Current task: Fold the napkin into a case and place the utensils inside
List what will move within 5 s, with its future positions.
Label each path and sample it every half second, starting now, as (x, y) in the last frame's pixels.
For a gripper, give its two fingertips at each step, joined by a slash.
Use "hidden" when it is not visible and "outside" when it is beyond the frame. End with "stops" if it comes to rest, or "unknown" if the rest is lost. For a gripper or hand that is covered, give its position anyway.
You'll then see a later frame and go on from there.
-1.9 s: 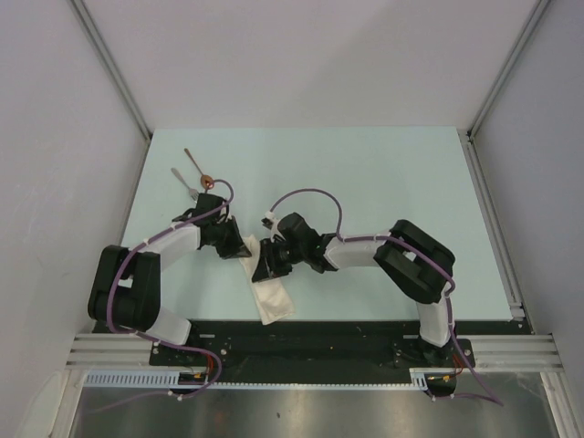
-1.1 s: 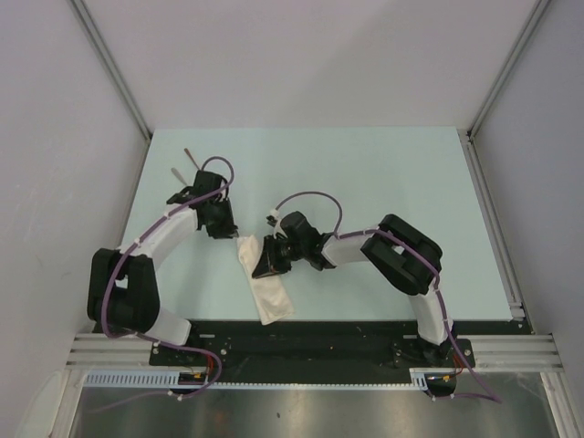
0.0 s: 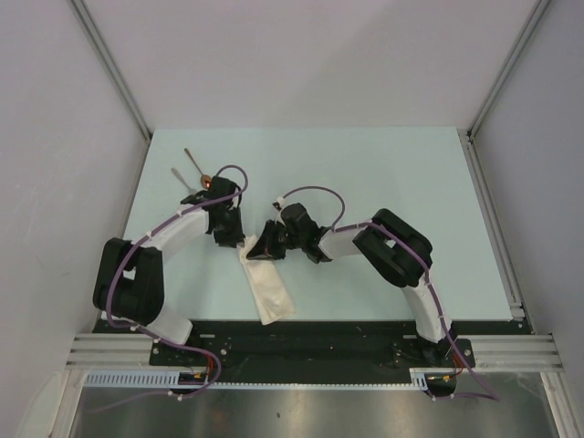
robot's right gripper: (248, 256)/(249, 256) (247, 254)/(248, 254) (249, 252)/(249, 252) (248, 245)/(248, 245) (242, 251)/(242, 251) (237, 248)/(238, 249) (245, 253)/(245, 253) (235, 254)/(235, 254) (238, 256)/(238, 256) (236, 265)/(237, 265) (240, 261)/(244, 261)

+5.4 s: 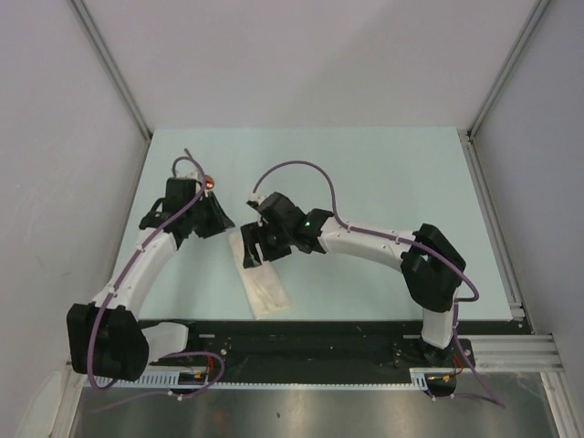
robot's left gripper: (226, 228)/(232, 225) (245, 282)/(245, 282) (247, 290)/(247, 290) (250, 290)/(250, 290) (246, 291)/(246, 291) (242, 293)/(242, 293) (244, 293)/(244, 293) (242, 295)/(242, 295) (246, 295)/(246, 295) (251, 295)/(251, 295) (247, 297)/(247, 297)
robot's right gripper: (245, 266)/(264, 259) (263, 296)/(278, 286) (269, 303)/(276, 299) (262, 305)/(265, 304) (262, 303)/(277, 293) (254, 292)/(266, 283) (257, 300)/(270, 289) (258, 301)/(269, 293) (266, 295)/(266, 295) (259, 295)/(259, 295) (256, 302)/(256, 302)

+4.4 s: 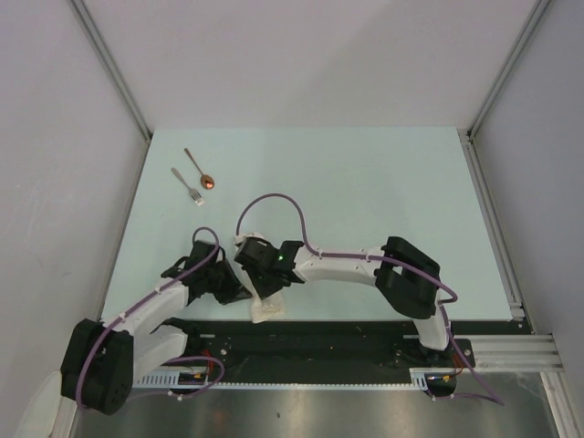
white cloth napkin: (258, 278) (257, 280) (256, 281) (256, 281) (256, 281) (260, 280) (268, 271) (280, 267) (294, 264) (305, 257) (308, 255)
robot's left gripper: (250, 295)/(250, 295) (249, 295)/(249, 295) (233, 277)/(233, 277) (196, 227)/(196, 227) (192, 222)/(192, 222) (199, 223)/(199, 223) (217, 241)/(217, 241) (250, 266)/(250, 266) (272, 244)/(272, 244) (290, 233)/(290, 233) (297, 224)/(297, 224)
robot's right gripper: (262, 295)/(262, 295) (255, 300)/(255, 300) (254, 303)/(256, 302) (241, 309)/(257, 302) (248, 308)/(257, 303) (257, 302)/(257, 302) (276, 284)/(276, 284) (295, 275)/(295, 275) (309, 269)/(309, 269) (324, 255)/(333, 261) (315, 261)/(326, 261)

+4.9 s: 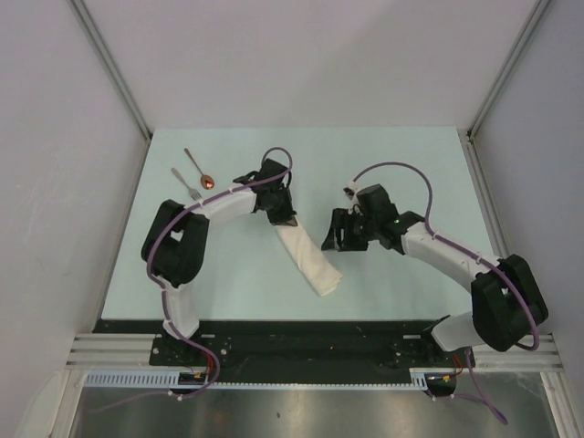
white cloth napkin: (308, 255) (308, 255) (308, 255) (309, 254) (310, 254) (311, 253) (310, 252) (308, 249) (314, 238) (313, 212) (313, 202)
robot's left gripper: (296, 224)/(296, 224) (301, 230)/(301, 230) (292, 216)/(293, 216) (288, 223)/(288, 223) (288, 220)/(288, 220) (291, 216)/(291, 216) (289, 217)/(290, 216) (278, 212)/(282, 211) (276, 229)/(282, 227) (287, 217)/(293, 216) (289, 216)/(296, 214)
robot's right gripper: (322, 248)/(337, 249) (323, 281)/(326, 282) (321, 271)/(325, 271) (297, 260)/(300, 260) (296, 254)/(297, 255) (297, 245)/(298, 245) (298, 275)/(302, 274) (308, 298)/(313, 298) (331, 261)/(337, 263) (343, 202)/(350, 203) (340, 188)/(352, 192)

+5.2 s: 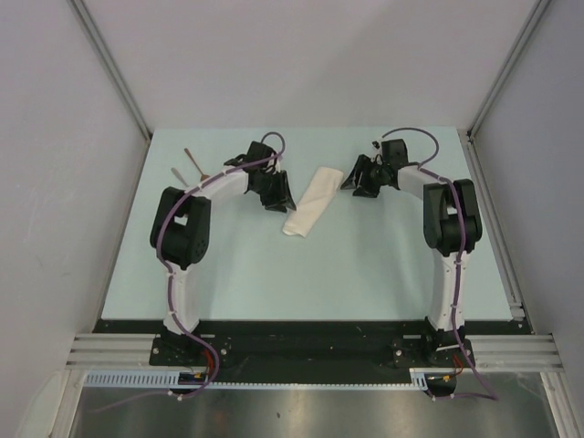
silver fork: (188, 187) (188, 187) (188, 187) (188, 187) (189, 186) (193, 183) (237, 186) (282, 199) (286, 232) (291, 239) (303, 260)
robot's left gripper: (287, 211)/(295, 209) (290, 217)/(297, 214) (285, 215)/(294, 211) (203, 177)/(213, 165) (187, 191)/(196, 178) (199, 191)/(200, 190) (223, 200)/(224, 198) (285, 212)/(287, 211) (289, 249)/(291, 247) (293, 252)/(294, 250) (294, 247)/(294, 247)
robot's right gripper: (341, 188)/(352, 194) (332, 180)/(341, 187) (335, 184)/(340, 187) (335, 180)/(349, 188) (345, 182)/(361, 189) (347, 184)/(363, 191) (338, 184)/(357, 188) (308, 207)/(327, 185) (311, 224)/(316, 194) (293, 227)/(293, 218) (303, 230)/(303, 210)

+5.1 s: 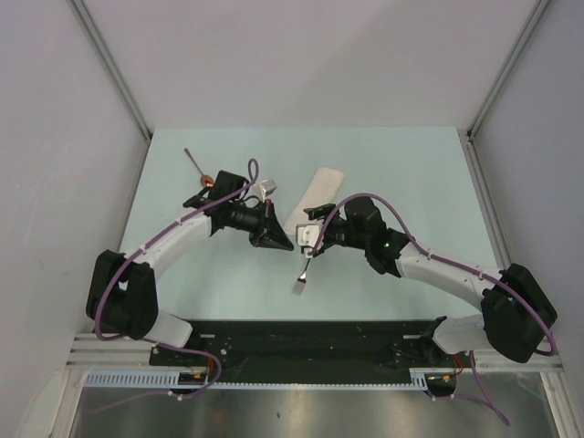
silver fork: (307, 268) (307, 268) (307, 268) (313, 269) (291, 241) (278, 239) (278, 236) (297, 226) (295, 213) (294, 213) (296, 228)
robot's left gripper: (293, 248)/(293, 248) (284, 259)/(296, 258) (283, 297)/(296, 291) (296, 293)/(296, 293) (281, 255)/(281, 255) (268, 252)/(268, 252) (259, 247)/(270, 251) (260, 236)/(275, 232) (292, 243)/(298, 238) (300, 241)/(300, 241) (300, 256)/(300, 256)
robot's right gripper: (303, 232)/(303, 212) (310, 229)/(326, 206) (329, 229)/(351, 209) (328, 234)/(349, 212) (312, 252)/(318, 224) (294, 253)/(293, 227) (285, 244)/(285, 244) (291, 219)/(291, 219) (291, 198)/(291, 198) (287, 200)/(290, 202) (299, 194)/(304, 188)

